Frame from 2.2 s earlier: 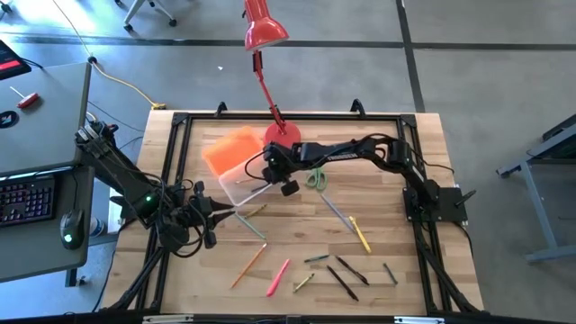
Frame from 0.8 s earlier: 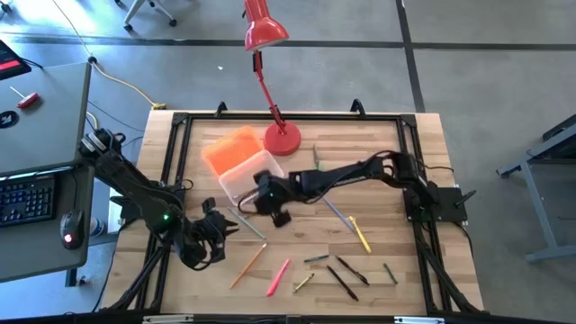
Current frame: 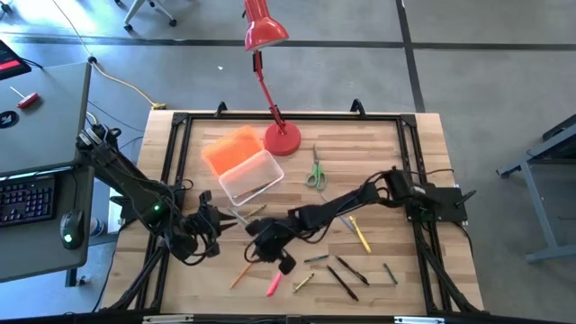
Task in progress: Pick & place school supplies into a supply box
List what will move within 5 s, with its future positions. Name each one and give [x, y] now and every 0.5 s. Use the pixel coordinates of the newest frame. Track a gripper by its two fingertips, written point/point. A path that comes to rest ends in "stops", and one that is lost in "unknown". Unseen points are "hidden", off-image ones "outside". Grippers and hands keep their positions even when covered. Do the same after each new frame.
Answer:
lavender pen: [337, 213] [337, 213] [337, 213] [337, 213] [337, 213] [337, 213] [331, 208] [325, 202] [292, 188] hidden hidden
yellow pen: [360, 235] [360, 235] [360, 235] [360, 235] [360, 235] [360, 235] [369, 223] [378, 212] [382, 207] stops
robot's left gripper: [236, 217]/[237, 223] [235, 220]/[236, 226] [236, 221]/[237, 227] [238, 216]/[239, 222] [238, 214]/[239, 220] [238, 214]/[239, 220] [238, 214]/[239, 220] [238, 214]/[239, 220] [241, 215]/[242, 221] [240, 208]/[241, 215] [239, 204]/[240, 211]
robot's right gripper: [255, 265]/[252, 262] [257, 261]/[254, 255] [296, 225]/[295, 218] [330, 221]/[333, 216] [331, 208]/[335, 203] [328, 209]/[332, 204] [330, 203]/[331, 201] [320, 198]/[320, 198] [278, 185]/[278, 185] [245, 171]/[245, 171] [243, 173]/[243, 172]

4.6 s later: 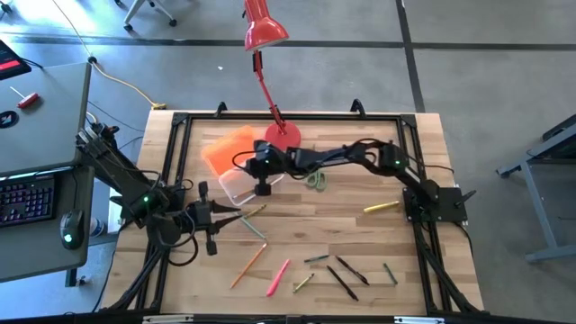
robot's left gripper: [240, 208]/[241, 215] [238, 203]/[240, 210] [238, 202]/[240, 209] [238, 200]/[239, 207] [236, 196]/[238, 203] [234, 192]/[237, 198] [234, 191]/[237, 197] [234, 192]/[237, 198] [234, 192]/[237, 198] [232, 187]/[235, 193] [232, 187]/[235, 193]
robot's right gripper: [245, 170]/[245, 170] [242, 176]/[241, 175] [243, 172]/[243, 169] [280, 180]/[279, 175] [348, 201]/[348, 196] [375, 213]/[375, 208] [376, 212]/[376, 208] [365, 211]/[365, 207] [335, 207]/[335, 206] [264, 176]/[264, 175] [242, 172]/[241, 171]

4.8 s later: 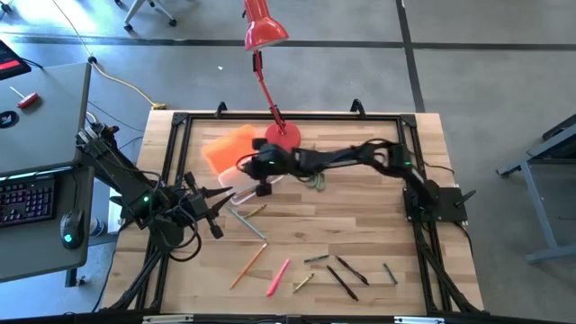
robot's left gripper: [231, 186]/[234, 192] [232, 188]/[235, 194] [230, 196]/[232, 202] [242, 232]/[241, 238] [261, 214]/[261, 220] [262, 213]/[262, 218] [259, 230]/[256, 235] [261, 233]/[258, 238] [263, 234]/[260, 239] [262, 234]/[259, 239] [266, 241]/[263, 245]
robot's right gripper: [243, 170]/[242, 169] [243, 168]/[242, 163] [256, 184]/[255, 178] [288, 179]/[288, 172] [309, 184]/[310, 176] [314, 182]/[315, 175] stops

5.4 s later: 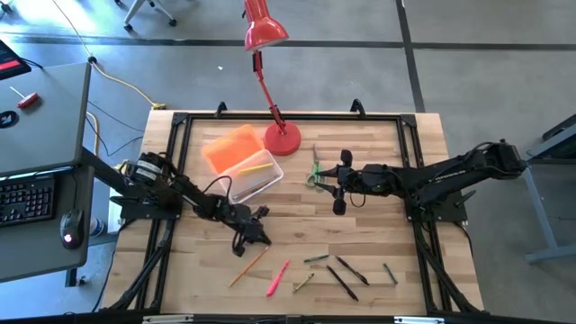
robot's left gripper: [266, 242]/[265, 244] [279, 229]/[279, 229] [255, 218]/[254, 222] [250, 219]/[247, 227] [246, 220]/[244, 228] [247, 223]/[244, 231] [251, 224]/[249, 230] [258, 228]/[256, 231] [262, 228]/[259, 235] [264, 224]/[262, 230] [258, 228]/[257, 234]

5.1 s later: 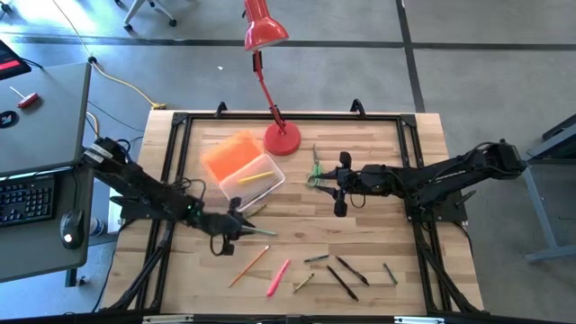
mint green pen: [254, 229] [254, 229] [253, 229] [255, 223] [260, 212] [263, 199] [261, 178] [259, 180] stops
robot's left gripper: [255, 226]/[254, 233] [257, 208]/[257, 215] [241, 185]/[243, 192] [240, 185]/[242, 193] [238, 179]/[241, 187] stops
robot's right gripper: [314, 186]/[315, 178] [289, 210]/[289, 203] [253, 235]/[254, 227] [257, 232]/[258, 226] [259, 228]/[259, 227] [256, 185]/[256, 185] [260, 178]/[260, 178] [256, 186]/[255, 181] [259, 215]/[257, 211] [260, 212]/[259, 208] [257, 209]/[256, 205]

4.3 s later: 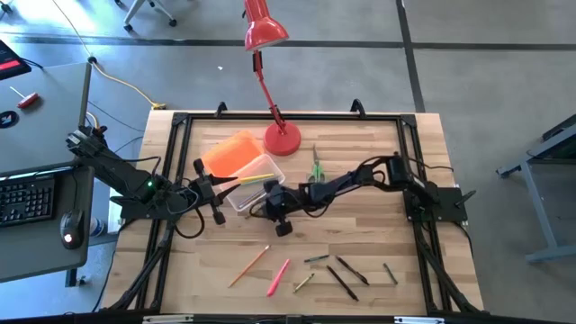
lavender pen: [258, 193] hidden hidden hidden [254, 190] [253, 188] hidden hidden hidden [252, 184] [252, 184]
olive yellow crayon: [256, 212] [253, 211] [251, 210] [249, 210] hidden hidden hidden hidden [244, 198] hidden hidden
robot's right gripper: [261, 215]/[260, 210] [257, 211]/[256, 207] [258, 206]/[257, 201] [252, 207]/[250, 203] [253, 215]/[251, 211] [248, 210]/[246, 206] [249, 201]/[248, 197] [250, 203]/[248, 199] [253, 201]/[253, 200] [254, 209]/[254, 208] [251, 174]/[251, 173]

